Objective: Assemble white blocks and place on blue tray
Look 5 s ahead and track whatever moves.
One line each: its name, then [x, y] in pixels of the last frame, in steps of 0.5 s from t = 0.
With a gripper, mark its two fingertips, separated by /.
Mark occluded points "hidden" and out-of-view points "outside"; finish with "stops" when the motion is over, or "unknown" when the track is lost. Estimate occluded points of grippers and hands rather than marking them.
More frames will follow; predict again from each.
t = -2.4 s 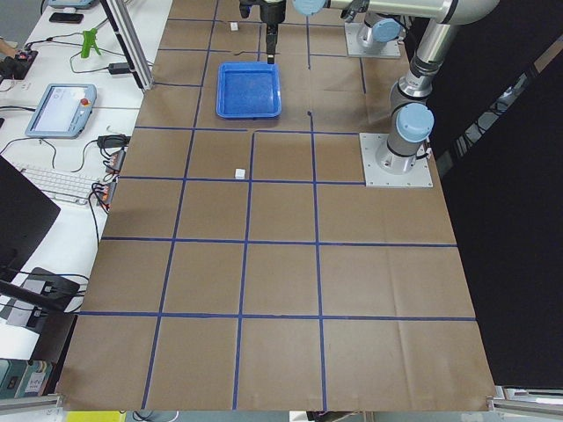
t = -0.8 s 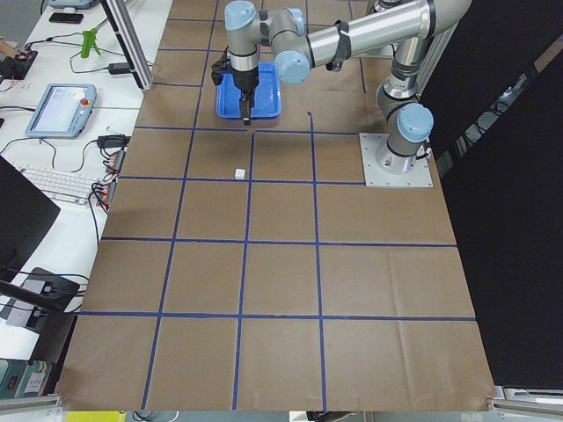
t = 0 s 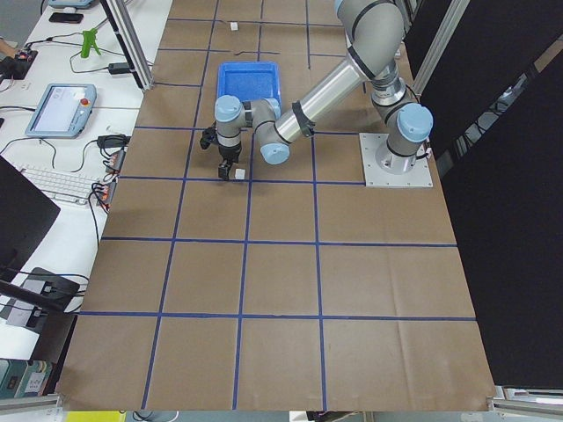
small white block: [240, 174] [239, 171] [238, 167] [238, 142] [246, 99] [250, 96] [253, 94] stops
small white block: [234, 26] [234, 26] [234, 26] [234, 26] [234, 26] [234, 26] [234, 26] [233, 24] [232, 19] [234, 17] [236, 15]
robot's left gripper: [227, 180]/[236, 163] [240, 181]/[246, 165] [239, 177]/[242, 170] [234, 137]/[239, 133] [247, 95]/[254, 94] [252, 90]/[260, 90] [251, 94]/[259, 94] [244, 86]/[260, 86] [251, 62]/[273, 58] [272, 57]/[289, 46] [267, 64]/[271, 48]
robot's right gripper: outside outside outside [237, 13]/[220, 12] [243, 24]/[226, 24] [244, 27]/[227, 27] [244, 28]/[228, 28] [239, 29]/[232, 29] [237, 24]/[230, 24] [236, 10]/[229, 9] [241, 14]/[233, 14]

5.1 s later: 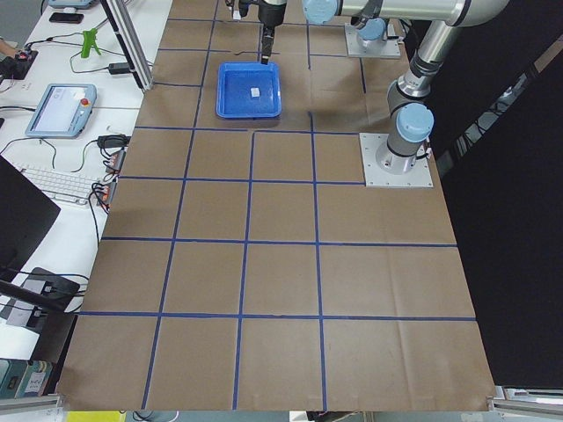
small white block: [237, 15] [240, 39] [243, 63] [247, 81] [251, 85] [255, 88] stops
robot's right gripper: [242, 18]/[234, 17] [244, 49]/[236, 48] [249, 74]/[241, 73] [252, 86]/[244, 84] [258, 90]/[250, 89] [260, 92]/[253, 91] stops

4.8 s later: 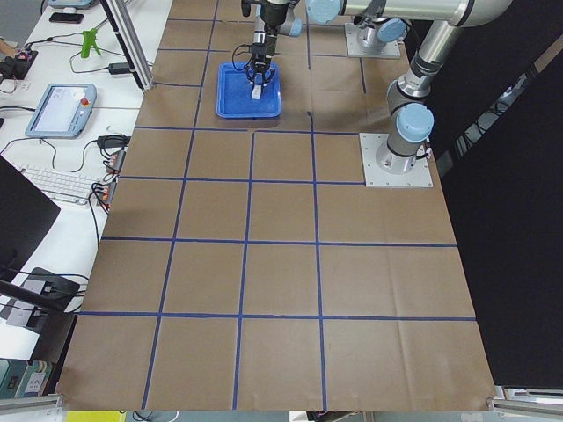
robot's right gripper: [263, 93]/[255, 93] [262, 93]/[255, 93] [263, 93]/[255, 92] [264, 93]/[253, 92] [263, 93]/[252, 91] [261, 92]/[250, 90] [260, 91]/[248, 89] [254, 76]/[235, 71] [249, 46]/[232, 40] [256, 12]/[244, 4] outside

